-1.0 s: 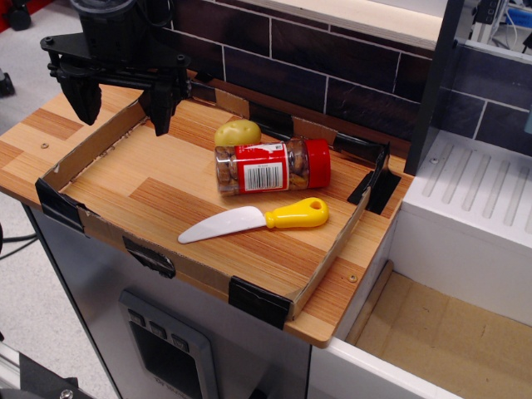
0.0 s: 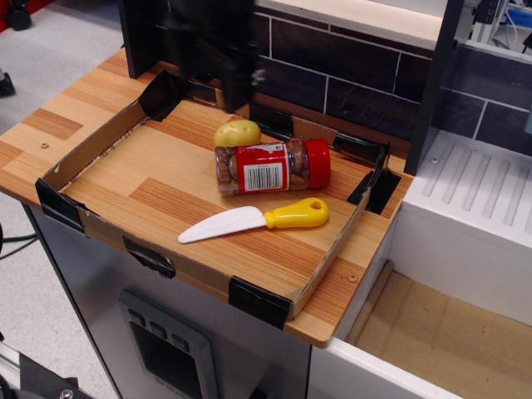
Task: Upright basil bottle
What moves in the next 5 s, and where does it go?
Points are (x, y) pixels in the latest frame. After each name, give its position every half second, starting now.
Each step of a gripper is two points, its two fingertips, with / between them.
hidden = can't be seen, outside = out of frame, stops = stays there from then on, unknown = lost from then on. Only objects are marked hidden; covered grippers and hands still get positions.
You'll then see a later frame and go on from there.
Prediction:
spice bottle with red cap: (273, 167) (273, 167) (273, 167) (273, 167) (273, 166) (273, 167) (265, 165) (230, 139) (189, 129) (195, 139) (188, 141)
black robot gripper: (191, 82)/(234, 111) (303, 101)/(322, 146) (327, 114)/(342, 160) (324, 130)/(339, 175) (314, 150)/(330, 193) (316, 153)/(331, 197) (311, 147)/(326, 186) (250, 105)/(261, 140) (196, 92)/(203, 127) (198, 93)/(205, 129) (194, 80)/(204, 120)

